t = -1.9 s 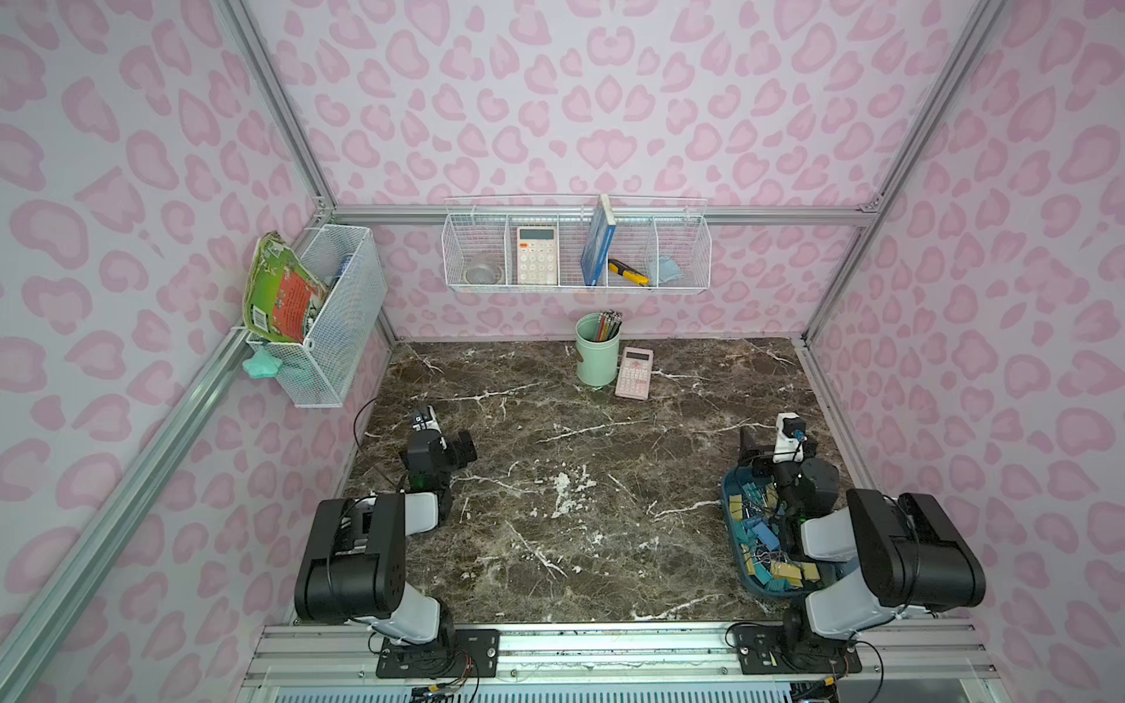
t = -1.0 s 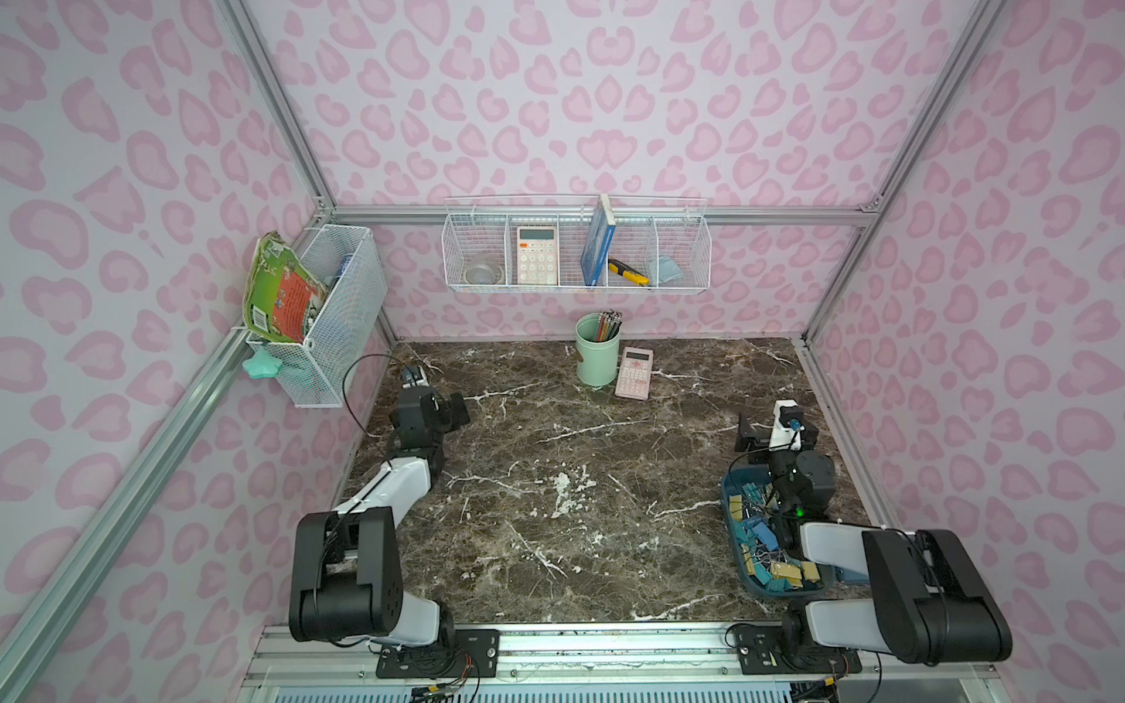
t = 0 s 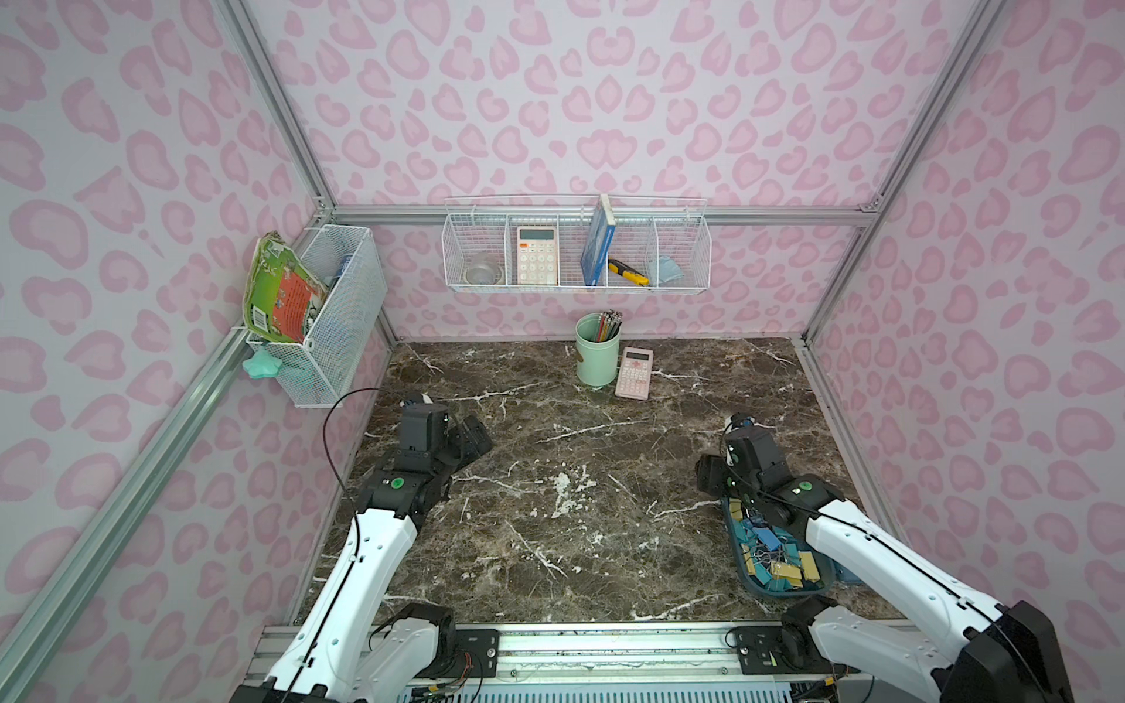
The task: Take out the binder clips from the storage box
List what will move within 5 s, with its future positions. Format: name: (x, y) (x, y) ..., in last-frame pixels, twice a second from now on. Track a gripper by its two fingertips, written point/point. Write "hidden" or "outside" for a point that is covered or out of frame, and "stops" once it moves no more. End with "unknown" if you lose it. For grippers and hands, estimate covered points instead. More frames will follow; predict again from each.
teal storage box: (775, 531) (748, 527) (675, 501) (636, 486) (605, 475) stops
yellow binder clip: (749, 562) (720, 559) (649, 530) (609, 514) (577, 501) (577, 502) (577, 502) (587, 476) (630, 449) (685, 452) (674, 455)
yellow binder clip: (809, 568) (779, 565) (703, 532) (663, 516) (631, 503) stops
blue binder clip: (765, 534) (740, 536) (670, 509) (630, 491) (598, 476) hidden hidden hidden (599, 476) stops
yellow binder clip: (735, 506) hidden hidden hidden (577, 468) (579, 459) (580, 452) (580, 452) (580, 452) (580, 452) hidden
robot's left gripper: (445, 448)/(484, 424) (458, 460)/(499, 438) (453, 468)/(495, 446) (443, 485)/(487, 462) (458, 489)/(501, 469) (473, 482)/(515, 464) (471, 481)/(514, 463) (468, 479)/(511, 461) (475, 471)/(516, 453) (510, 460)/(548, 446) (548, 461)/(574, 451)
robot's right gripper: (698, 467)/(731, 471) (711, 507)/(715, 507) (615, 470)/(618, 470) (567, 455)/(570, 455) (558, 431)/(573, 431) (577, 485)/(588, 484) (577, 486)/(579, 486) (582, 464)/(584, 464) (647, 435)/(649, 435) (693, 444)/(694, 444) (675, 437)/(688, 443)

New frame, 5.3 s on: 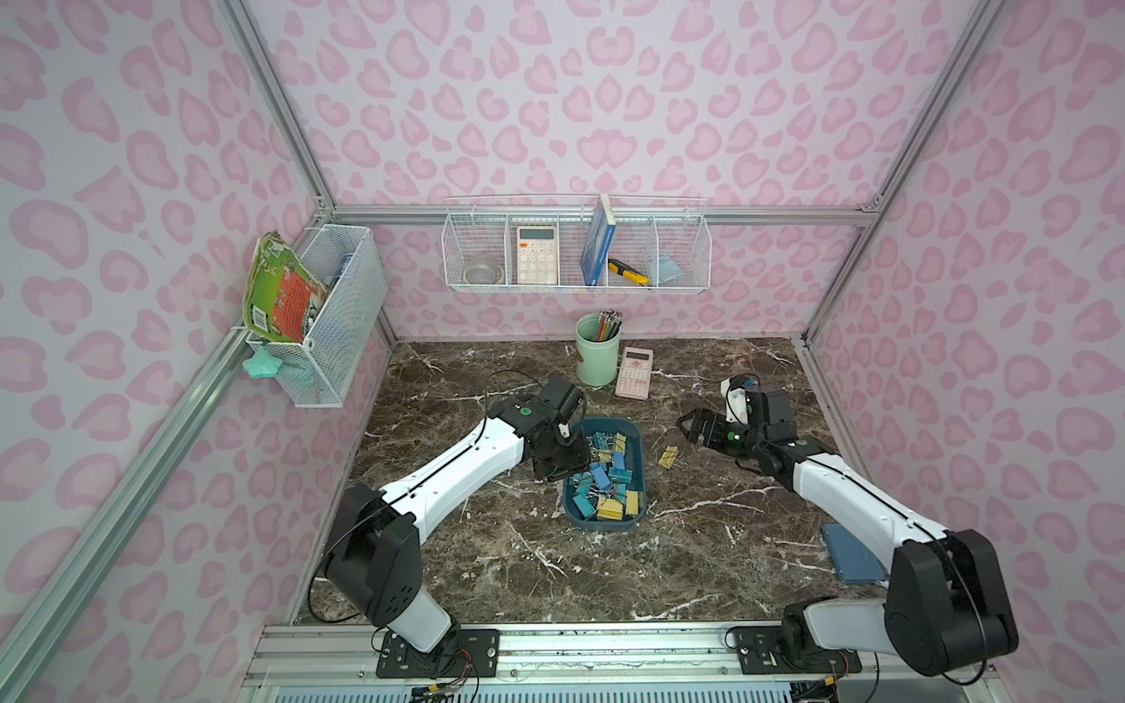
yellow binder clip: (631, 503) (631, 503) (631, 503) (617, 476) (569, 459) (517, 450) (523, 450) hidden hidden (524, 450) (524, 450)
robot's left gripper: (578, 471)/(593, 466) (608, 488)/(620, 484) (616, 491)/(617, 491) (611, 469)/(612, 469) (535, 451)/(536, 450) (502, 453)/(503, 452) (507, 455)/(518, 444) (534, 457)/(548, 447) (586, 456)/(595, 450) (592, 456)/(600, 451) (597, 451)/(599, 449)
robot's right gripper: (678, 422)/(711, 433) (703, 432)/(741, 443) (706, 433)/(744, 444) (701, 429)/(738, 439) (666, 423)/(702, 426) (652, 425)/(688, 425) (661, 424)/(696, 428) (656, 427)/(692, 429) (660, 433)/(697, 433) stops

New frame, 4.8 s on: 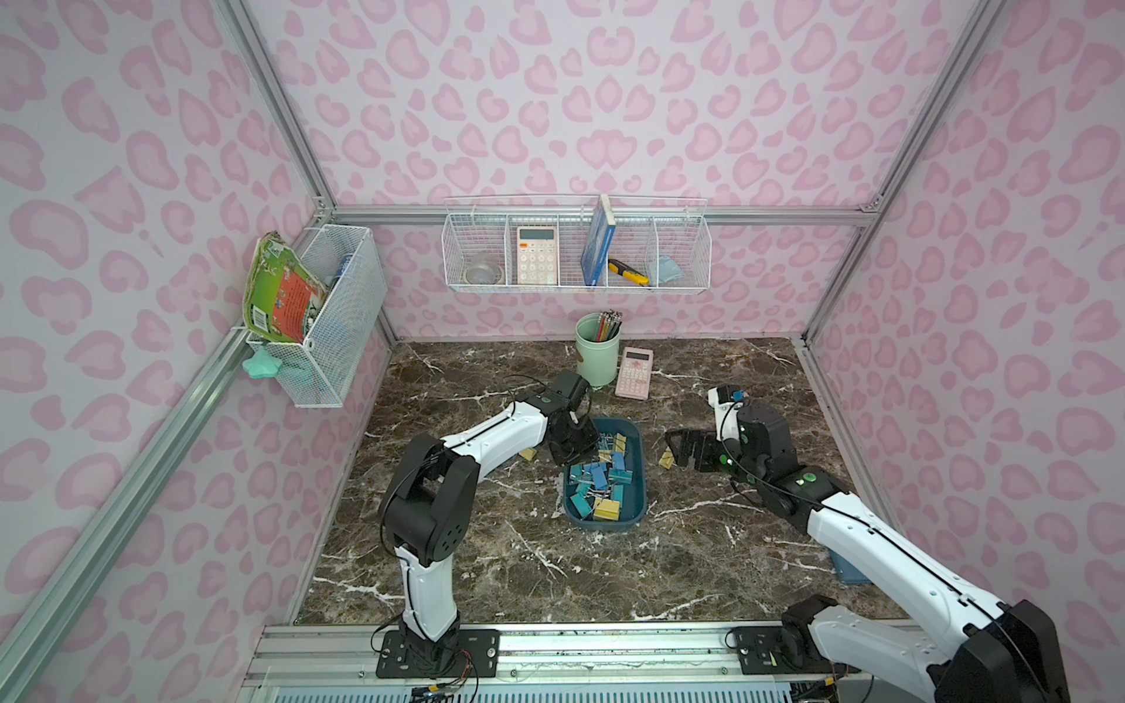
blue binder clip: (617, 460) (617, 464) (599, 450) (532, 481) (503, 501) stops
robot's left gripper: (594, 453)/(600, 449) (598, 447)/(599, 447) (575, 440)/(576, 440) (492, 475)/(492, 474) (482, 503)/(482, 502) (474, 505)/(487, 490) (464, 510)/(492, 478) (462, 513)/(492, 477) (462, 511)/(492, 475) (462, 498)/(492, 463) (458, 501)/(489, 465)
robot's right gripper: (666, 436)/(704, 436) (667, 434)/(706, 434) (658, 434)/(695, 433) (609, 433)/(647, 425) (609, 436)/(629, 432) (609, 441)/(623, 437) (604, 441)/(623, 435) (604, 440)/(617, 436) (615, 431)/(617, 431) (608, 435)/(620, 431) (612, 441)/(618, 439)

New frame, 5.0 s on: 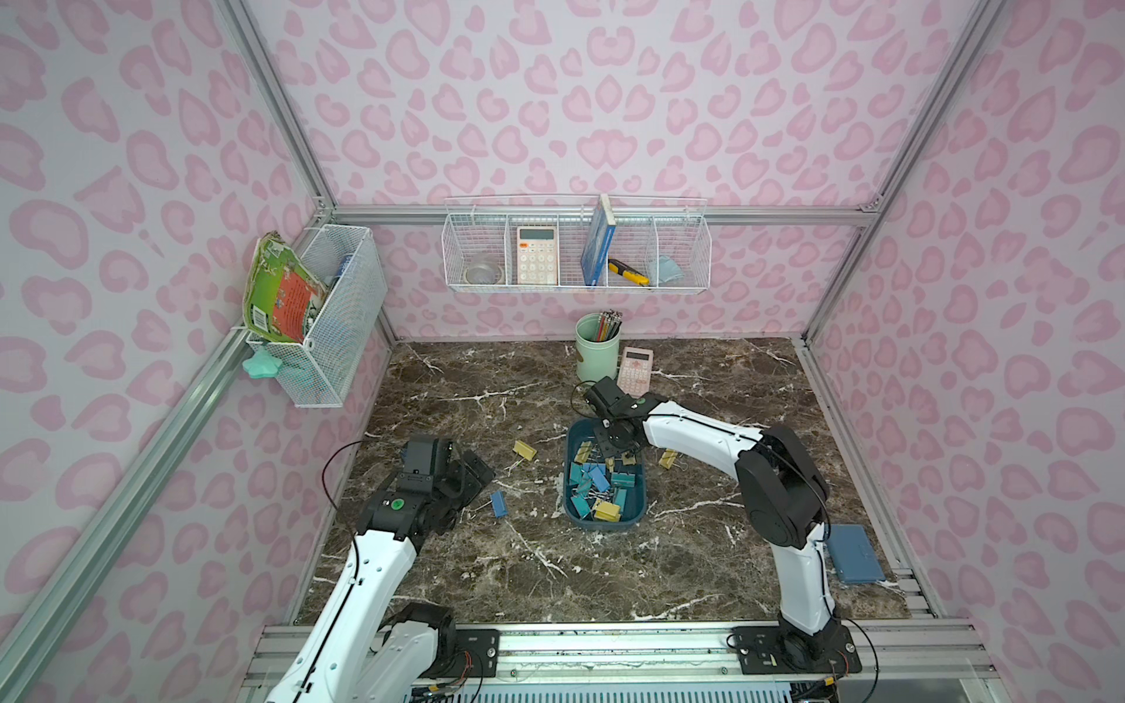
yellow binder clip: (626, 455) hidden hidden hidden hidden hidden (708, 460) stops
blue binder clip: (599, 476) (599, 476) (601, 479) (601, 480) (601, 480) (601, 480) (601, 480) (602, 480) (604, 479) (604, 471) (578, 449)
robot's left gripper: (458, 501)/(489, 465) (459, 502)/(490, 466) (458, 499)/(489, 463) (460, 485)/(489, 449) (494, 464)/(521, 435) (546, 454)/(570, 438) (583, 449)/(598, 444) (591, 449)/(606, 445) (601, 453)/(606, 452) (603, 453)/(604, 453) (586, 434)/(586, 434)
robot's right gripper: (612, 441)/(618, 439) (617, 448)/(623, 445) (613, 430)/(614, 430) (641, 419)/(642, 418) (705, 436)/(707, 436) (705, 449)/(716, 447) (700, 428)/(733, 427) (701, 432)/(744, 433) (699, 433)/(744, 434) (695, 435)/(740, 434) (667, 428)/(714, 423)

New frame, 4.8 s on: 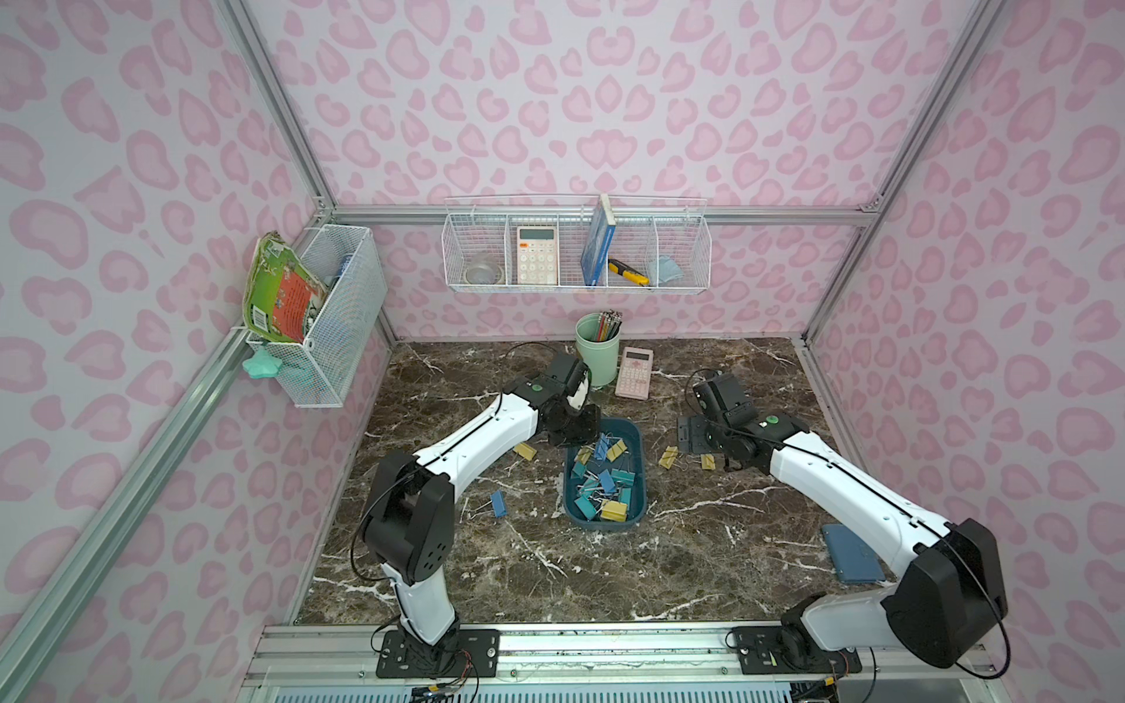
blue binder clip: (601, 448) (543, 450) (537, 473) (533, 492) stops
yellow binder clip: (615, 448) (615, 448) hidden hidden hidden hidden hidden hidden hidden hidden (717, 513)
robot's left gripper: (599, 435)/(600, 435) (538, 440)/(539, 440) (523, 478)/(524, 478) (524, 484)/(532, 478) (508, 483)/(532, 466) (496, 487)/(528, 465) (492, 489)/(529, 464) (498, 476)/(535, 451) (518, 458)/(554, 436) (538, 456)/(572, 438) (551, 455)/(582, 440)
robot's right gripper: (683, 431)/(730, 429) (634, 432)/(678, 421) (606, 437)/(648, 423) (603, 447)/(629, 437) (606, 444)/(621, 438) (603, 445)/(619, 438) (614, 436)/(615, 435) (635, 426)/(636, 425) (705, 473)/(707, 473) (704, 489)/(725, 487) (661, 454)/(688, 450)

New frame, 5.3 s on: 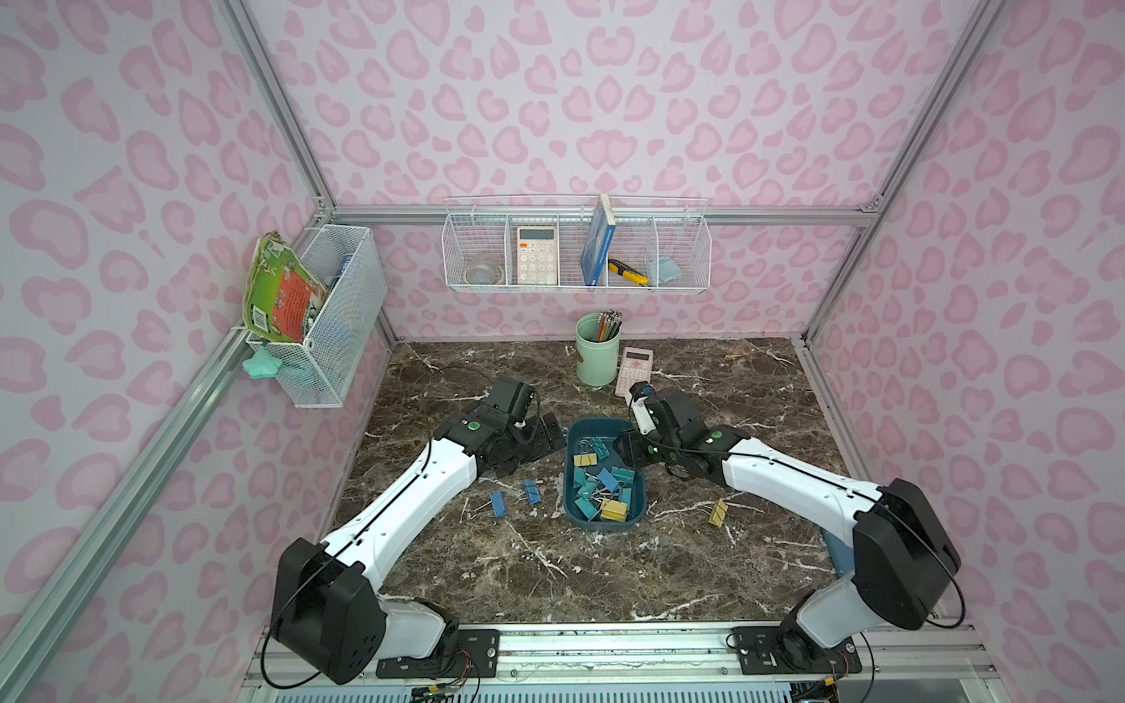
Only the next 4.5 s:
yellow binder clip: (585, 459) (585, 459) (584, 459) (581, 456) (584, 453) (584, 453) (591, 446) (631, 440) (682, 494) (676, 495)
robot's left gripper: (524, 455)/(563, 434) (496, 469)/(537, 445) (484, 476)/(526, 452) (480, 480)/(522, 456) (486, 478)/(528, 454) (486, 475)/(527, 451) (484, 476)/(526, 452) (499, 457)/(540, 434) (532, 446)/(567, 428) (566, 442)/(597, 431)
robot's right gripper: (613, 445)/(632, 440) (577, 449)/(591, 446) (575, 450)/(590, 448) (576, 440)/(580, 439) (585, 441)/(587, 440) (590, 442)/(599, 442) (592, 435)/(594, 435) (640, 430)/(641, 430) (688, 486)/(689, 487) (681, 485)/(683, 485)

